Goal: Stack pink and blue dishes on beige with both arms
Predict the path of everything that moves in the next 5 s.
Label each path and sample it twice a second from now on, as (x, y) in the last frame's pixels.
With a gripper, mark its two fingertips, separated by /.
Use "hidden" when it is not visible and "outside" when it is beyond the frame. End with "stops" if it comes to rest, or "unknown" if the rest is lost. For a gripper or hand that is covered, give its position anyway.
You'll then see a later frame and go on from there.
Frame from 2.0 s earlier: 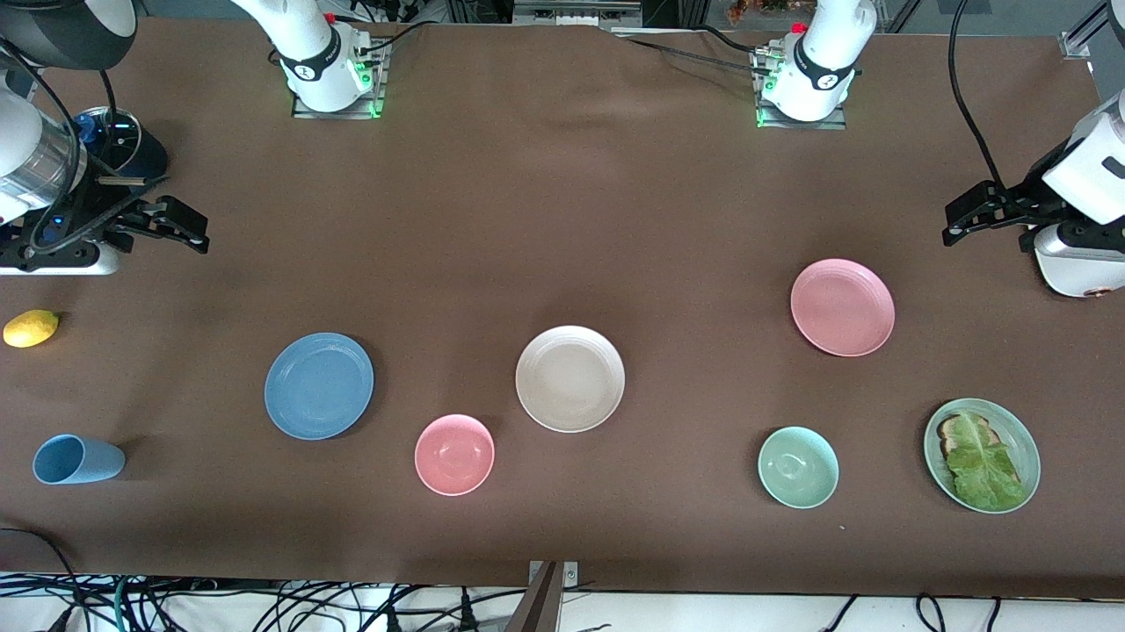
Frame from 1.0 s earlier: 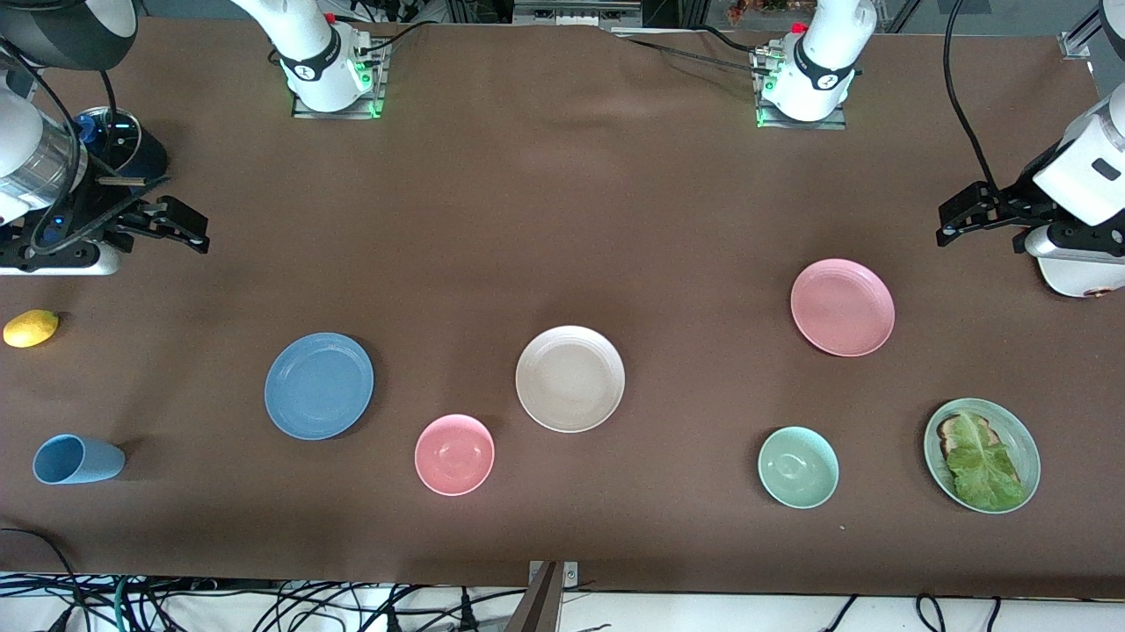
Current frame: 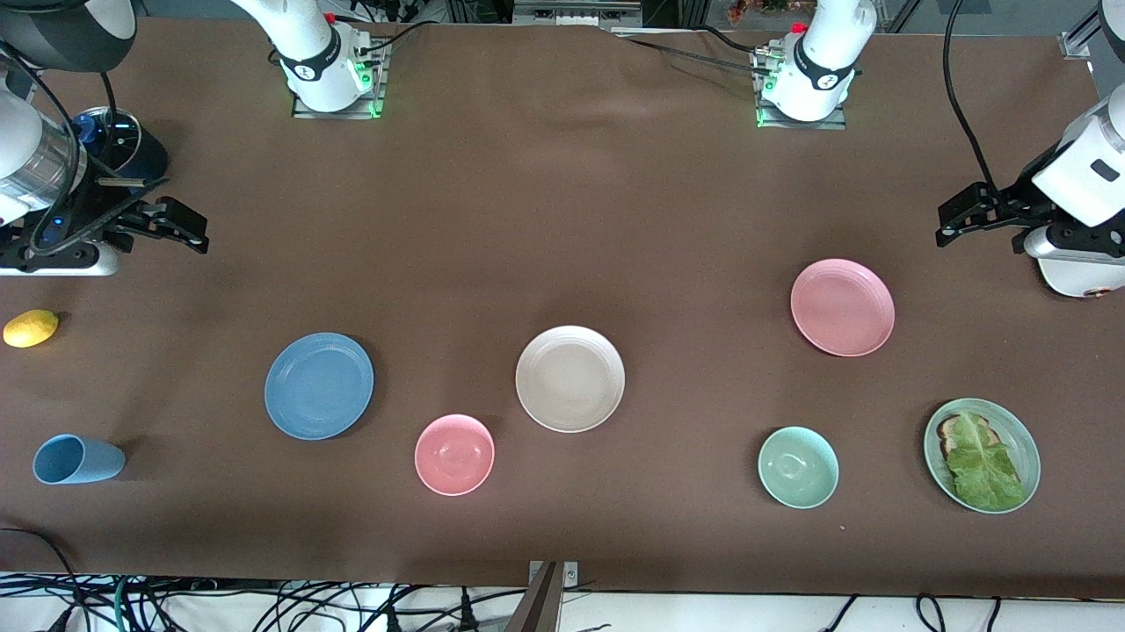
robot's left gripper: (941, 240)/(1012, 246) (940, 240)/(1012, 246) (939, 239)/(1011, 246) (939, 239)/(1011, 246) (939, 240)/(1010, 246) (939, 240)/(1010, 246) (938, 240)/(1009, 247) (939, 239)/(1010, 246) (930, 246)/(998, 252) (917, 267)/(980, 271) (908, 302)/(962, 302)

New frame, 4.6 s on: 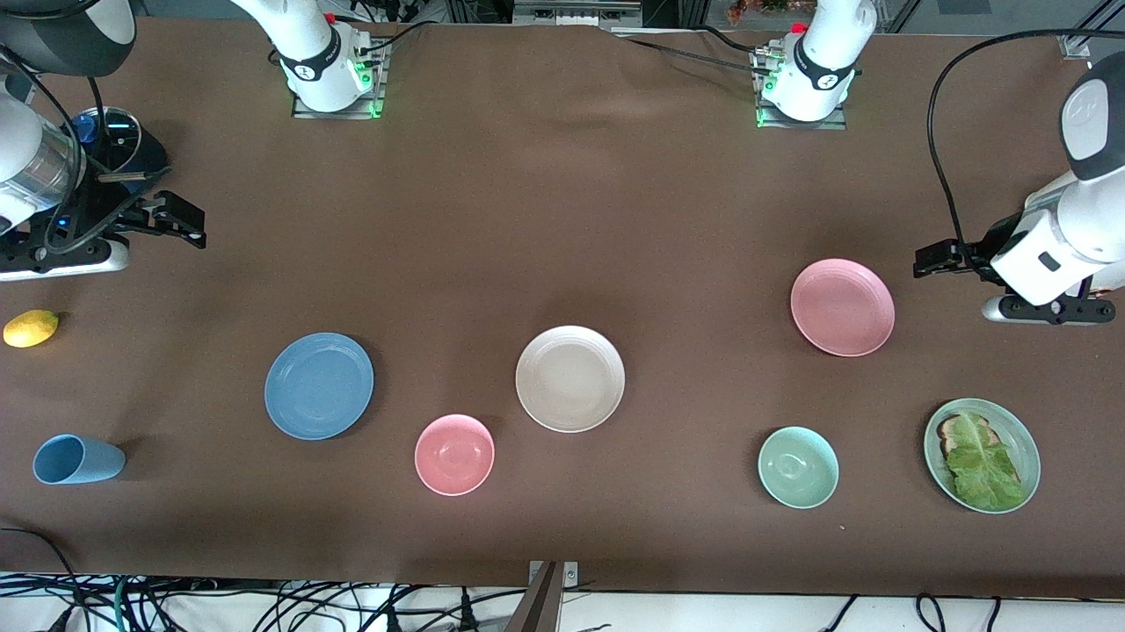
pink plate: (842, 307) (842, 307) (842, 307) (842, 307) (842, 307) (838, 300) (834, 297) (787, 310) (733, 327) (679, 343) (616, 355)
robot's left gripper: (917, 271)/(979, 274) (904, 305)/(957, 305) (880, 308)/(928, 312) (880, 296)/(924, 301) (869, 293)/(909, 298) (877, 297)/(889, 299) (885, 299)/(887, 299) (873, 308)/(875, 309) (815, 317)/(818, 317) (728, 333)/(730, 333) (660, 349)/(662, 348)
robot's right gripper: (130, 248)/(199, 242) (133, 249)/(203, 242) (133, 249)/(203, 242) (131, 252)/(202, 245) (129, 254)/(199, 248) (128, 255)/(198, 248) (128, 256)/(198, 250) (134, 256)/(204, 250) (138, 258)/(207, 252) (169, 302)/(233, 296) (193, 350)/(249, 347)

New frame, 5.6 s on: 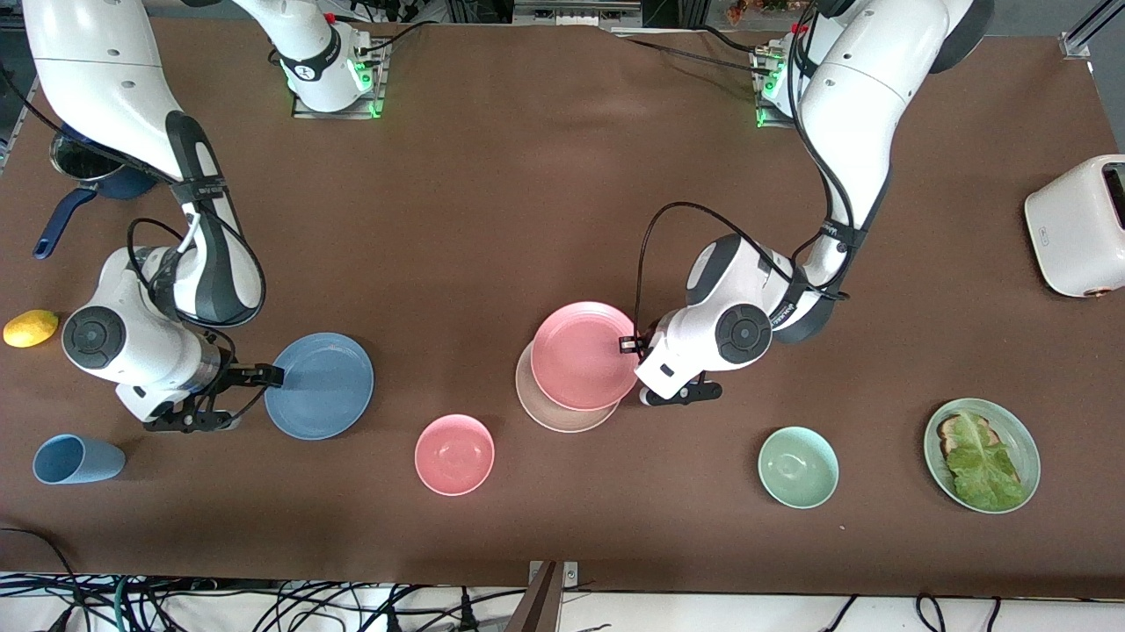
pink plate: (585, 355) (578, 365) (571, 375) stops
blue plate: (318, 386) (318, 386) (318, 386) (328, 387) (340, 388) (391, 381) (469, 369) (513, 368) (551, 368) (571, 364) (569, 366)
robot's left gripper: (635, 344)/(638, 343) (627, 353)/(632, 353) (639, 373)/(675, 366) (712, 369)/(760, 361) (792, 356)/(841, 354) (858, 336)/(910, 336) (900, 313)/(956, 316) (942, 283)/(1006, 289) (940, 239)/(1016, 251) (944, 227)/(1018, 237) (939, 225)/(1012, 233)
robot's right gripper: (226, 382)/(275, 381) (244, 393)/(288, 394) (255, 395)/(281, 395) (268, 396)/(271, 396) (270, 394)/(272, 394) (322, 387)/(324, 386) (401, 373)/(404, 373) (488, 383)/(490, 383) (502, 372)/(504, 372) (516, 361)/(518, 361) (513, 367)/(515, 367)

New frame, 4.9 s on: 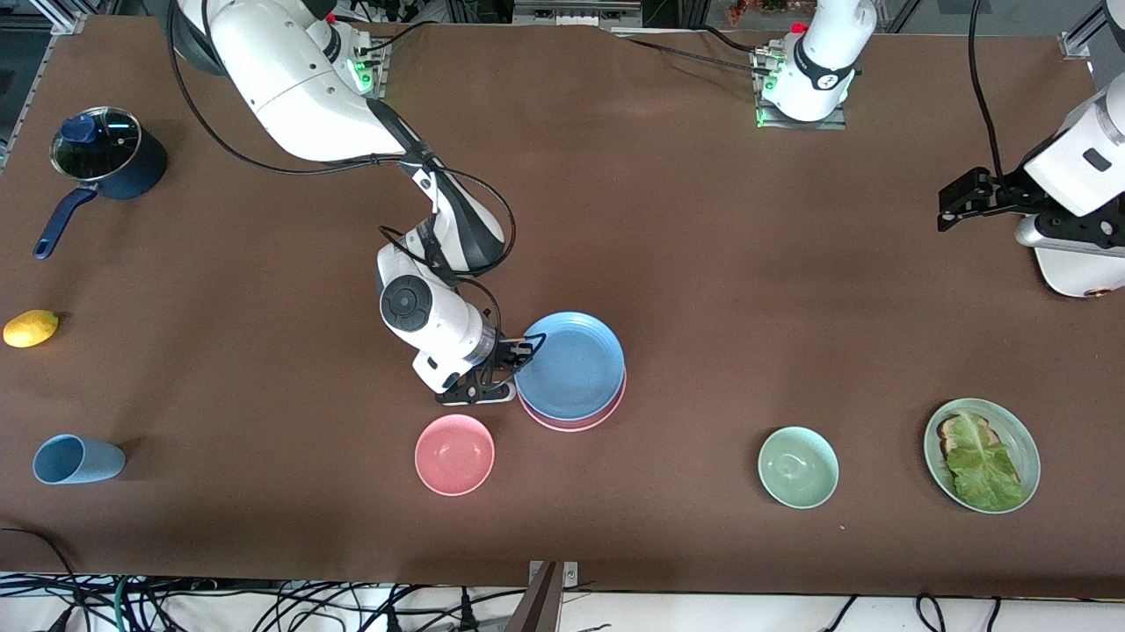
robot's right gripper: (513, 366)/(515, 366) (511, 370)/(513, 370) (512, 380)/(514, 380) (510, 385)/(518, 384) (448, 382)/(490, 381) (319, 354)/(376, 357) (181, 287)/(245, 288) (145, 251)/(211, 252) (147, 253)/(213, 253) (137, 253)/(206, 253) (117, 250)/(189, 252)

